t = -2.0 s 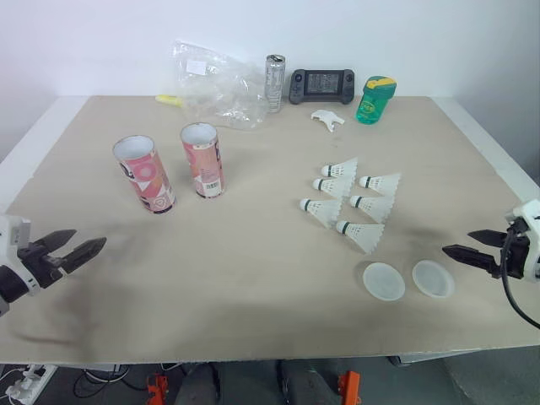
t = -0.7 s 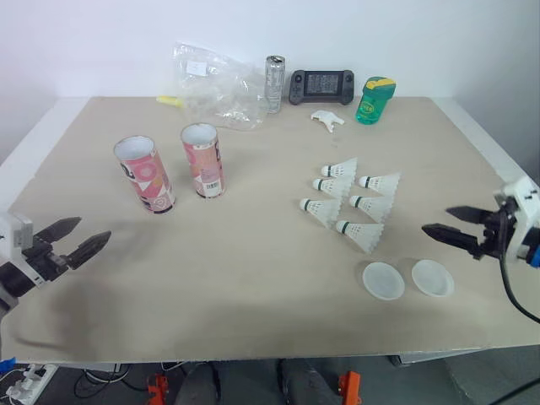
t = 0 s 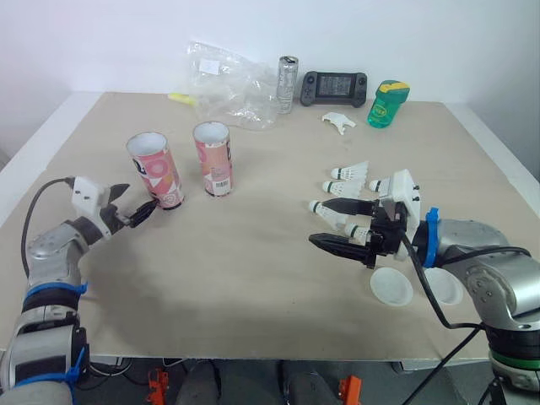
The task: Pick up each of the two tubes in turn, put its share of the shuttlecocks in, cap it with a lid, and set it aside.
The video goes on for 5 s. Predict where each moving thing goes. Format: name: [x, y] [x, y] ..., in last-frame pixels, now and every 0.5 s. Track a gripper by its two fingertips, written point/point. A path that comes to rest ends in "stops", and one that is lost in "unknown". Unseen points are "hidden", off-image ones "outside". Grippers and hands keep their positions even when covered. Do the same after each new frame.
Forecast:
pink patterned tube: [157, 171] [165, 164] [171, 160] [170, 165] [173, 215] [188, 241] [197, 245] stops
pink tube with barcode: [214, 159] [217, 159] [218, 159] [218, 159] [219, 159] [222, 160] [224, 162] stops
white shuttlecock: [369, 238] [370, 238] [370, 239] [370, 239] [372, 239] [374, 240] [375, 241] [376, 241] [376, 241] [374, 241] [357, 237]
left gripper: [130, 185]/[159, 200] [157, 174]/[184, 189] [169, 170]/[198, 183] [163, 172]/[191, 182] [171, 216]/[179, 242] [185, 235]/[182, 268] [192, 237]/[188, 270] stops
right gripper: [321, 203]/[309, 238] [311, 205]/[296, 242] [316, 204]/[298, 242] [318, 204]/[300, 241] [343, 222]/[324, 253] [375, 237]/[351, 263] [387, 243]/[362, 263] [388, 243]/[365, 261] [398, 248]/[374, 264] [385, 248]/[362, 260] [363, 243]/[354, 247]

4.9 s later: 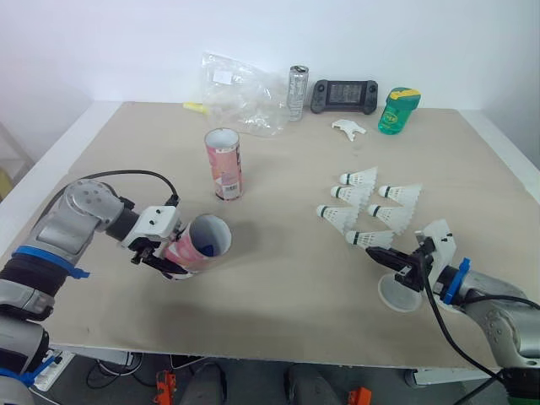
white shuttlecock: [370, 240] [305, 222] [248, 228] [214, 238] [208, 244] [207, 244] [207, 245] [207, 245] hidden hidden hidden
white shuttlecock: [338, 217] [336, 218] hidden [348, 221] [346, 220] [344, 219] [324, 219] [277, 217] [230, 233] [211, 241] [211, 242]
white shuttlecock: [391, 216] [388, 217] hidden [402, 222] [399, 221] [398, 221] [399, 222] hidden hidden hidden [400, 224]
white shuttlecock: [351, 195] [349, 196] hidden [363, 198] [360, 198] [358, 197] [358, 197] [358, 197] hidden hidden [360, 200]
round translucent white lid: [400, 293] [398, 292] [406, 299] stops
right gripper: [375, 246]/[365, 250] [316, 232]/[308, 237] [257, 229]/[258, 252] [295, 211]/[289, 237] [354, 216]/[339, 235] [352, 227]/[331, 239] [328, 226]/[321, 230] [284, 220]/[280, 233] [234, 217]/[242, 255] [320, 207]/[313, 243] [424, 212]/[398, 234]

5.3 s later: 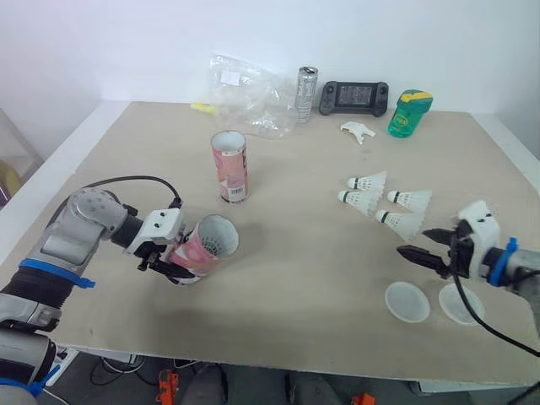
pink patterned tube: [202, 249] [203, 249] [205, 250] [207, 250] [207, 249] [209, 248] [216, 243] [221, 240] [233, 240] [262, 243] [289, 250]
white shuttlecock: [400, 224] [357, 222] [315, 221] [271, 221] [230, 231] [224, 237] [229, 233] hidden [245, 229] [269, 232] [292, 236]
left gripper: [198, 241]/[196, 276] [200, 242]/[196, 276] [202, 242]/[197, 276] [203, 242]/[197, 276] [203, 241]/[197, 275] [205, 240]/[199, 274] [213, 235]/[207, 268] [218, 232]/[213, 265] [230, 235]/[226, 268] [261, 243]/[260, 274] [291, 251]/[293, 279]
right gripper: [422, 232]/[397, 249] [375, 230]/[357, 244] [327, 228]/[316, 239] [280, 228]/[276, 237] [239, 226]/[240, 242] [234, 202]/[241, 234] [232, 232]/[234, 236] [222, 233]/[224, 238] [264, 218]/[267, 226] [351, 212]/[355, 231] [407, 252]/[415, 281]

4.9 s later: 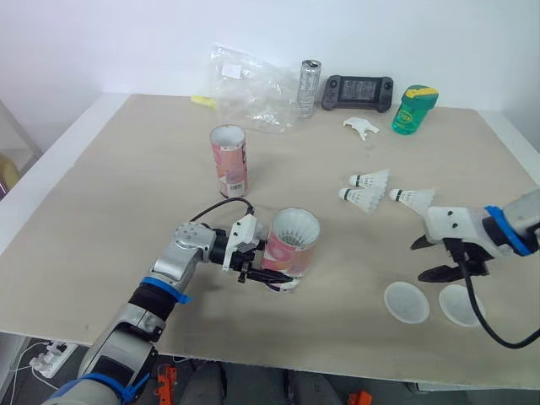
pink patterned tube: [289, 250] [287, 250] [284, 249] [282, 249] [282, 249] [282, 249] [283, 249] [276, 247] stops
pink tube with barcode: [230, 162] [230, 163] [228, 164] [225, 163] stops
white shuttlecock: [360, 198] [359, 199] [356, 198] [353, 198] [354, 197] [354, 197] [354, 197] [346, 196] hidden hidden [349, 198]
round translucent white lid: [407, 302] [405, 299] [393, 291] [315, 241] [282, 220] [285, 224] [287, 228] [279, 226] [280, 228] stops
left gripper: [291, 251]/[294, 279] [289, 251]/[292, 279] [287, 249]/[289, 278] [284, 248]/[286, 276] [283, 248]/[285, 277] [283, 248]/[286, 277] [283, 248]/[286, 278] [278, 247]/[280, 276] [279, 249]/[281, 278] [279, 249]/[281, 278] [279, 252]/[279, 290]
right gripper: [410, 248]/[418, 278] [396, 266]/[403, 291] [384, 267]/[385, 276] [306, 214]/[307, 220] [270, 196]/[272, 201] [274, 202]/[276, 207] [278, 208]/[280, 213] [260, 186]/[269, 213] [273, 217]/[275, 223] [278, 227]/[281, 232] [319, 197]/[315, 236]

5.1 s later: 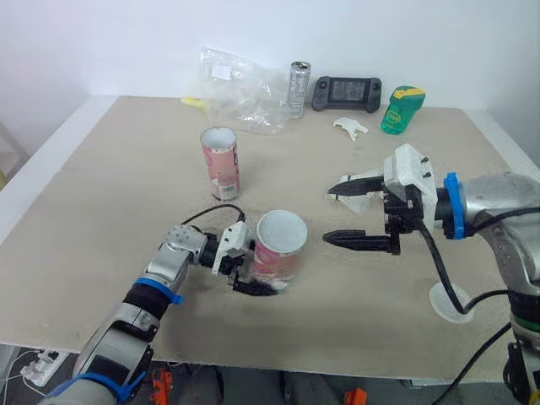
pink patterned tube: [278, 251] [280, 252] [283, 252] [289, 244] [298, 231] [334, 220] [411, 211] [488, 202] [502, 200] [501, 200] [509, 205]
pink tube with barcode: [221, 164] [223, 163] [225, 162] [227, 161] [228, 161] [229, 161] [230, 161] [232, 161] [233, 160] [234, 159] [239, 159]
white shuttlecock: [349, 198] [354, 198] [357, 199] [358, 199] [359, 199] [360, 199] [361, 199] [362, 198] [362, 198] [362, 198] [368, 200]
round translucent white lid: [282, 231] [284, 233] [286, 233] [293, 223] [303, 208] [344, 195] [430, 186] [515, 176] [532, 175] [531, 175] [538, 178]
left gripper: [279, 252]/[278, 293] [261, 257]/[256, 297] [237, 242]/[233, 287] [230, 234]/[228, 281] [236, 231]/[234, 277] [249, 221]/[250, 266] [273, 201]/[280, 243] [296, 182]/[310, 220] [246, 184]/[267, 209] [178, 191]/[207, 202] [201, 177]/[227, 190]
right gripper: [327, 192]/[322, 237] [334, 220]/[327, 262] [303, 238]/[295, 279] [293, 241]/[281, 278] [295, 234]/[281, 263] [325, 227]/[307, 250] [394, 220]/[375, 238] [464, 212]/[442, 226] [427, 206]/[404, 224] [364, 199]/[340, 224] [343, 205]/[320, 230]

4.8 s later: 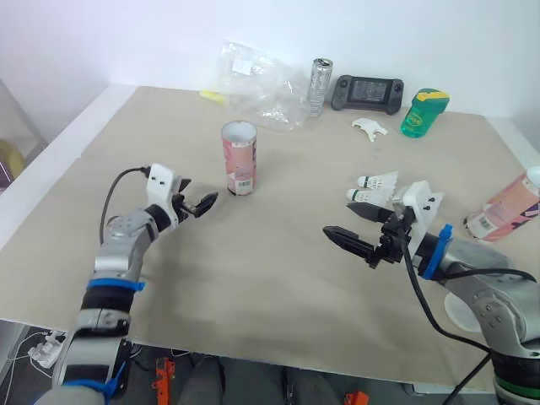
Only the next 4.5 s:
pink tube with barcode: [240, 159] [239, 159] [239, 158] [238, 158] [240, 180] [230, 215] [227, 230] [228, 231] [230, 232] [233, 233]
white shuttlecock: [369, 200] [367, 199] [366, 199] [365, 199] [365, 198] [362, 197] [356, 199] [306, 198] hidden hidden
left gripper: [192, 180]/[218, 192] [216, 172]/[240, 186] [231, 167]/[252, 180] [232, 166]/[251, 179] [235, 184]/[245, 204] [225, 211]/[224, 241] [222, 222]/[217, 256] [223, 224]/[217, 258] stops
right gripper: [346, 205]/[323, 229] [339, 205]/[314, 232] [336, 207]/[311, 234] [339, 208]/[312, 236] [365, 203]/[335, 222] [362, 200]/[337, 212] [352, 201]/[339, 206] [301, 204]/[295, 209] [278, 197]/[273, 219] [287, 186]/[283, 228]

